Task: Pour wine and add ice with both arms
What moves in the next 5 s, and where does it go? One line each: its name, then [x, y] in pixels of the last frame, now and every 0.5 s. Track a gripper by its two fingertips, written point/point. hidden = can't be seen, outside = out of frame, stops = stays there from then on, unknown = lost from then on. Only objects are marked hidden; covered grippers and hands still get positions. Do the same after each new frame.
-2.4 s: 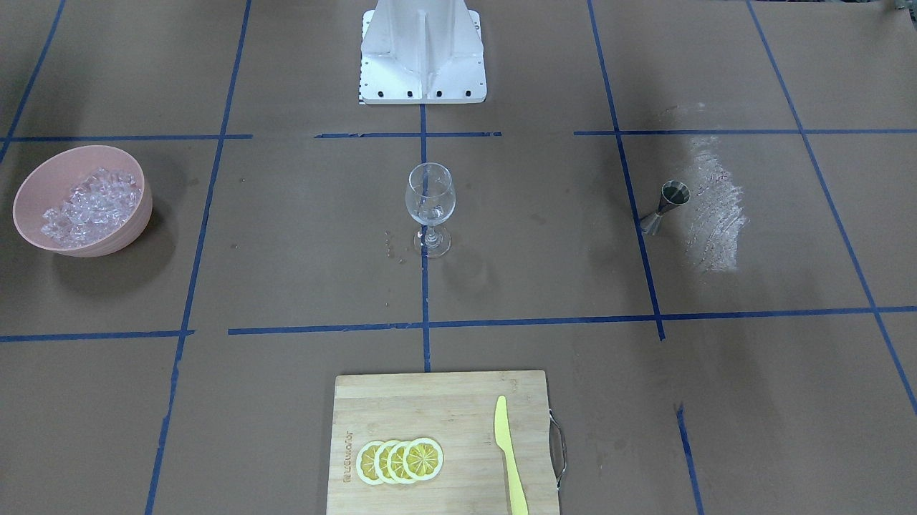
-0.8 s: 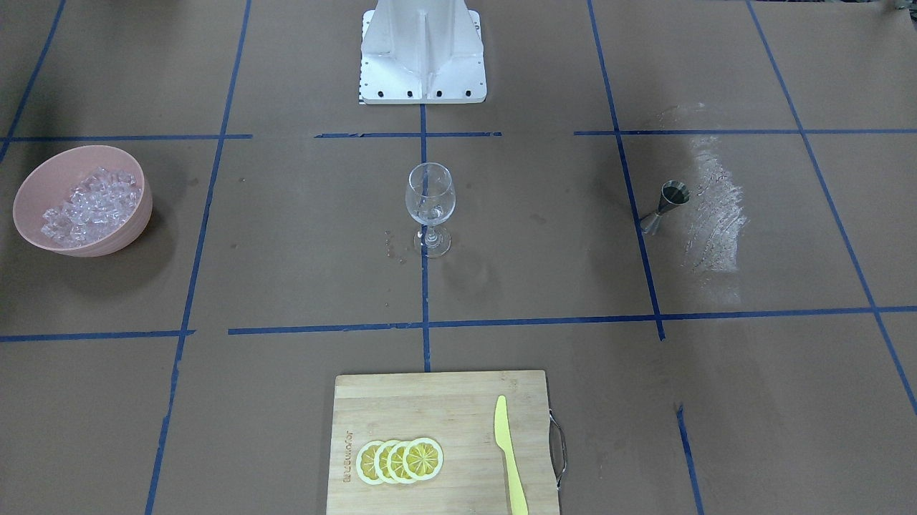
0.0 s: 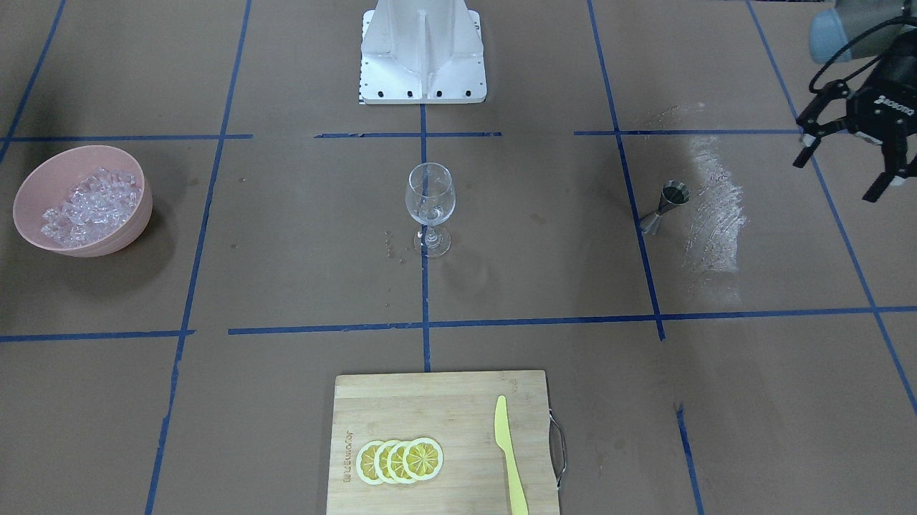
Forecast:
robot's left gripper: [871, 202]/[804, 170] [788, 188]/[727, 165] [740, 187]/[684, 174] [710, 195]/[658, 188] [695, 202]/[645, 197] [691, 212]/[644, 208] [682, 217]/[651, 214] [670, 222]/[646, 220] [670, 222]/[646, 220] [672, 222]/[649, 219] [666, 221]/[655, 220]

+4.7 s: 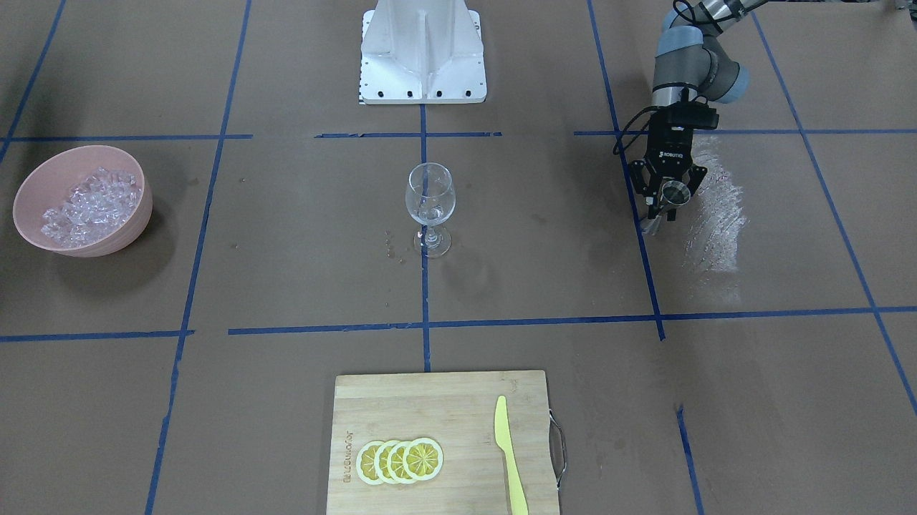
steel jigger: [665, 207] [663, 201] [661, 194] [634, 187] [582, 180] [530, 173] [498, 172] [491, 178] [485, 184] [489, 182] [493, 179]
robot's left gripper: [671, 222]/[651, 220] [667, 221]/[657, 219] [669, 214]/[658, 213] [641, 199]/[628, 197] [585, 184]/[573, 180] [535, 186]/[523, 183] [494, 188]/[483, 185] [485, 195]/[474, 193] [491, 199]/[482, 199] [497, 195]/[490, 197] [502, 191]/[497, 194]

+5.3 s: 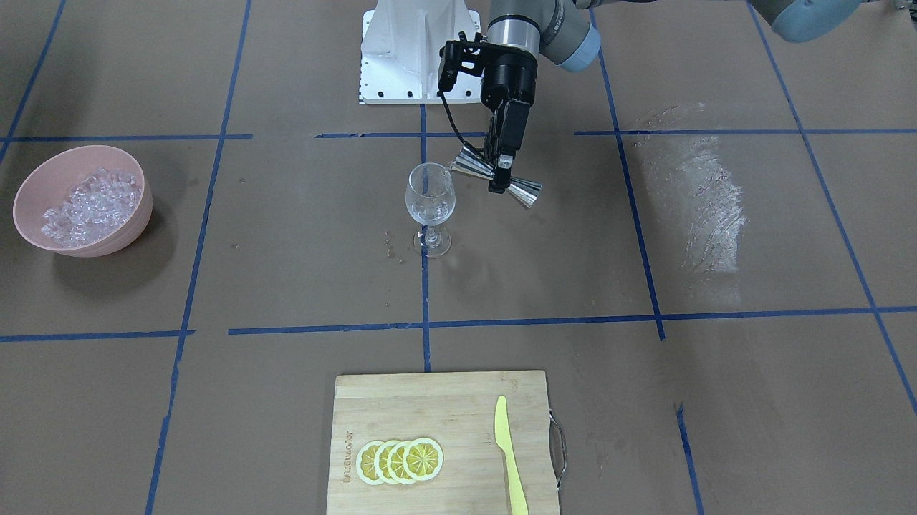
steel jigger: [496, 177] [493, 168] [491, 158] [489, 148] [493, 148] [515, 156] [550, 168] [594, 182] [653, 198] [672, 206] [672, 210]
robot's left gripper: [501, 188]/[497, 192] [499, 182]/[497, 187] [499, 174]/[499, 181] [494, 159]/[491, 166] [505, 156]/[499, 164] [492, 171]/[481, 173] [534, 186]/[521, 184] [601, 202]/[589, 200] [663, 215]/[652, 214] [680, 224]/[669, 224] [679, 226]/[668, 226]

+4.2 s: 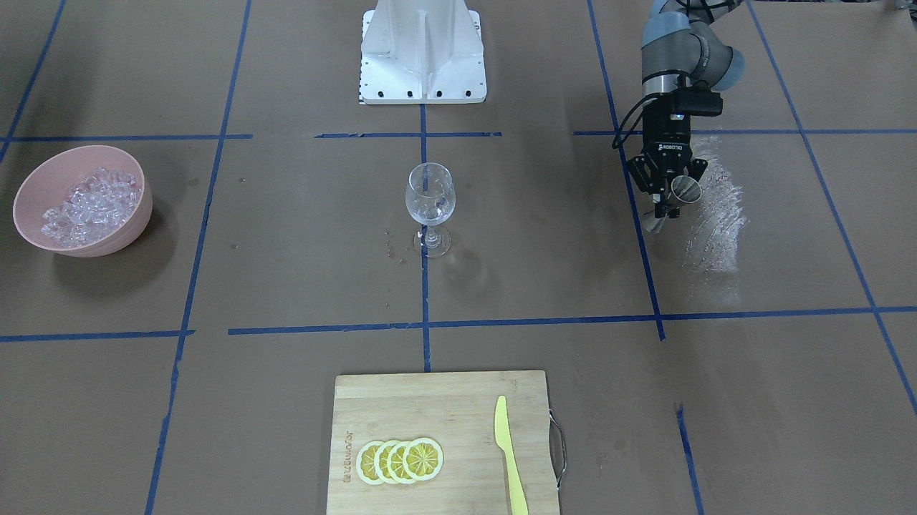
robot's left gripper: [673, 219]/[662, 219] [680, 225]/[670, 225] [677, 227]/[667, 227] [669, 225]/[659, 225] [670, 223]/[652, 222] [685, 215]/[639, 213] [702, 205]/[655, 203] [709, 193]/[658, 188] [745, 218]/[684, 208] [870, 258]/[794, 244] outside

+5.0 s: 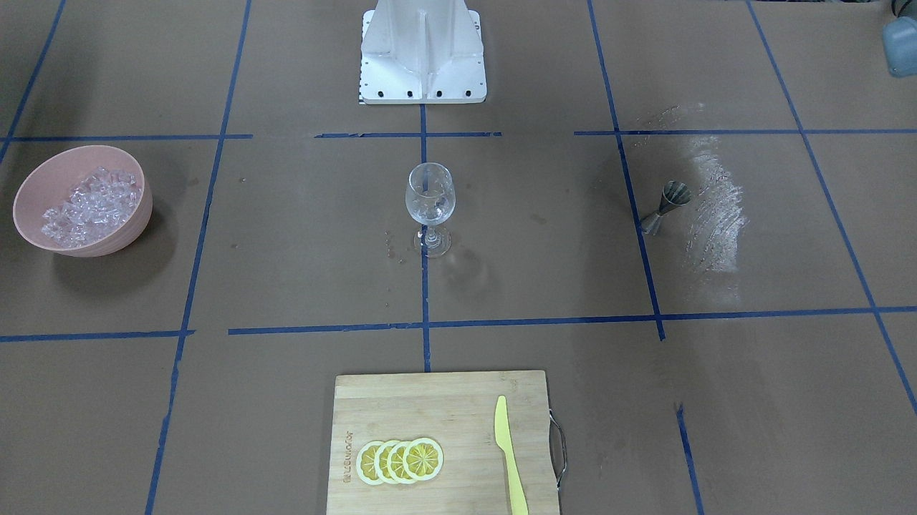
clear ice cube: [95, 196] [95, 196] [95, 196] [95, 196] [95, 196] [95, 196] [95, 196] [95, 196] [95, 196] [95, 196] [144, 185]
robot's right gripper: outside outside outside outside [10, 161]/outside [96, 185]/[42, 192] [108, 195]/[69, 199] [102, 197]/[67, 200] [104, 198]/[74, 200] [102, 199]/[84, 201] [109, 187]/[93, 190]

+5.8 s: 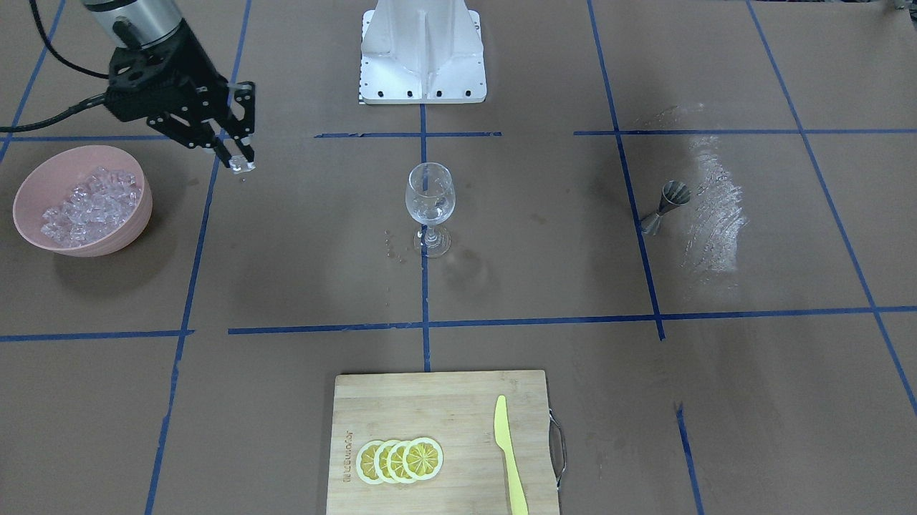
clear ice cube: [241, 164] [352, 158] [396, 157] [425, 161] [426, 182] [428, 203] stops
robot's right gripper: [245, 163]/[228, 168] [363, 155]/[345, 158] [416, 158]/[398, 162] [438, 158]/[421, 161] [443, 172]/[426, 174] [441, 174]/[420, 177] [454, 166]/[399, 173] [407, 166]/[342, 173] [208, 202]/[133, 218] outside outside

